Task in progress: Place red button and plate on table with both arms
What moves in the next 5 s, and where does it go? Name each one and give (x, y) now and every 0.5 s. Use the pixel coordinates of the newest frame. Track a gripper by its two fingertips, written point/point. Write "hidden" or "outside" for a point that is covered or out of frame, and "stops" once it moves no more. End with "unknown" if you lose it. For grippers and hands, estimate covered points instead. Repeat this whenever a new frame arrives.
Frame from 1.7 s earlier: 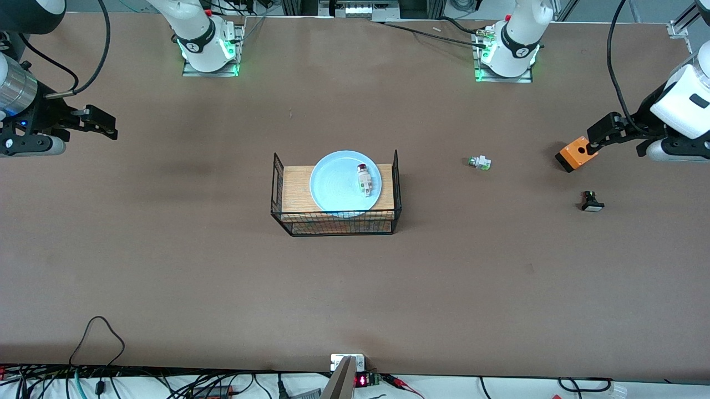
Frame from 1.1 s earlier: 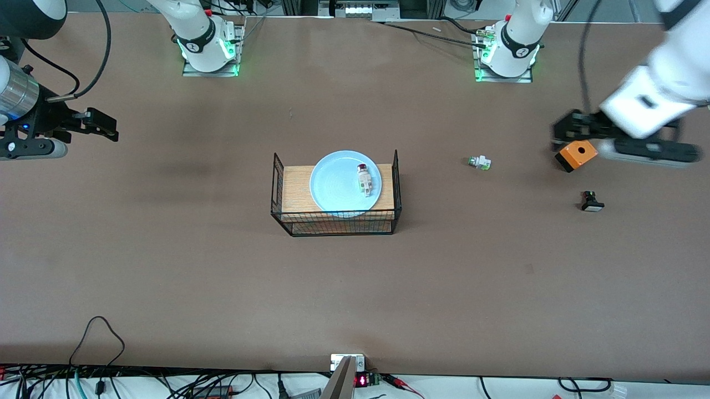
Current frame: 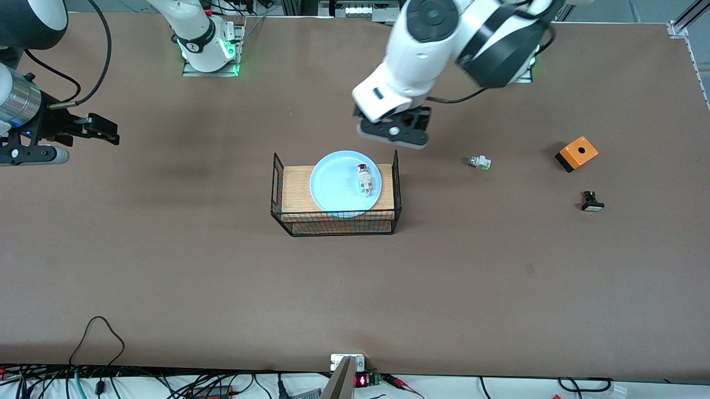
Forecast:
red button with white body: (364, 180) hidden hidden hidden hidden hidden hidden hidden hidden (491, 199) (537, 208)
robot's left gripper: (367, 124)/(405, 133) (345, 155)/(380, 159) (343, 171)/(377, 174) (342, 176)/(374, 178) (350, 179)/(366, 180) (355, 183)/(367, 184) (354, 177)/(366, 177) (363, 159)/(376, 159) (409, 175)/(423, 175) (492, 195)/(506, 196) (541, 207)/(555, 207)
robot's right gripper: (73, 142)/(116, 141) (73, 148)/(116, 147) (77, 159)/(118, 158) (82, 159)/(123, 158) (105, 156)/(141, 163) (133, 147)/(165, 165) (180, 139)/(206, 164) (198, 139)/(220, 166) (250, 140)/(268, 171) (278, 144)/(294, 175) (296, 153)/(310, 184)

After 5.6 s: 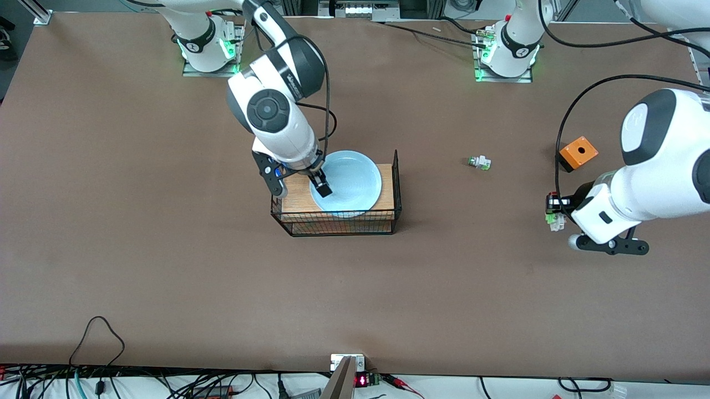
light blue plate: (345, 184) (345, 184) (345, 184) (345, 184) (345, 184) (343, 182) (340, 175) (335, 164) (326, 145) (305, 130) (258, 122)
red button with white body: (554, 212) (547, 203) (541, 195) (530, 196) (521, 197) stops
robot's left gripper: (549, 210)/(563, 211) (552, 196)/(565, 197) (537, 193)/(549, 194) (525, 197)/(535, 198) (516, 197)/(530, 198) (523, 203)/(554, 206) (547, 196)/(587, 201) (569, 188)/(613, 192) (594, 173)/(639, 173) (602, 159)/(649, 158) (606, 154)/(654, 153)
robot's right gripper: (310, 161)/(325, 189) (311, 164)/(326, 190) (315, 163)/(330, 185) (312, 162)/(326, 179) (315, 166)/(322, 174) (321, 162)/(322, 164) (320, 157)/(321, 158) (317, 136)/(318, 137) (308, 118)/(309, 119) (286, 95)/(288, 96) (224, 92)/(225, 93)

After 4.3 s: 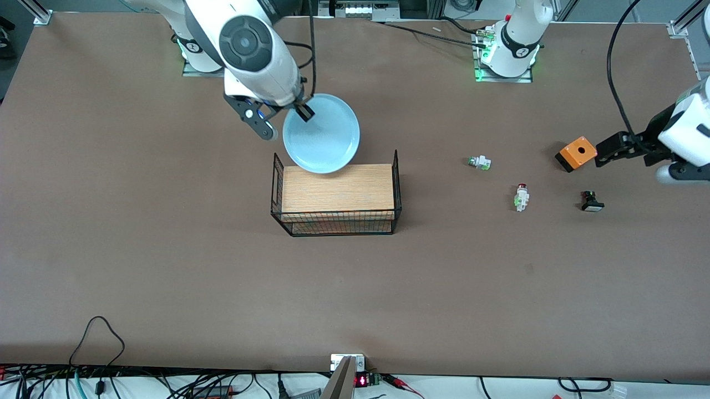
light blue plate: (321, 133) (274, 125) (229, 129) (189, 161) (167, 192) (169, 209) (173, 222) stops
robot's left gripper: (598, 163)/(644, 162) (606, 154)/(654, 154) (607, 153)/(654, 152) (604, 152)/(651, 152) (604, 152)/(651, 152) (602, 151)/(648, 151) (603, 150)/(649, 149) (605, 149)/(652, 149) (603, 147)/(650, 150) (617, 147)/(664, 148) (624, 147)/(672, 147)
robot's right gripper: (297, 105)/(298, 106) (247, 85)/(248, 86) (187, 109)/(189, 109) (145, 158)/(146, 158) (125, 192)/(127, 192) (135, 207)/(136, 207) (143, 223)/(144, 223) (141, 227)/(150, 227) (143, 234)/(161, 232) (111, 235)/(136, 229) (86, 222)/(116, 215)

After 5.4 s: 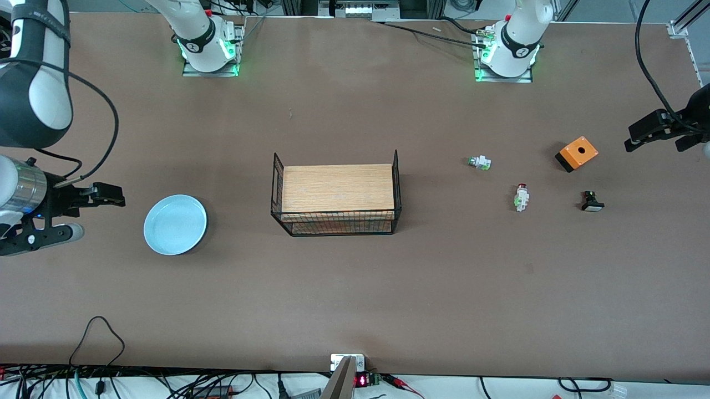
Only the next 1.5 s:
robot's left gripper: (628, 147)/(676, 147) (624, 147)/(671, 147) (615, 146)/(662, 145) (613, 142)/(661, 143)
robot's right gripper: (79, 212)/(121, 202) (72, 185)/(116, 176) (77, 157)/(120, 148) (66, 150)/(110, 142)

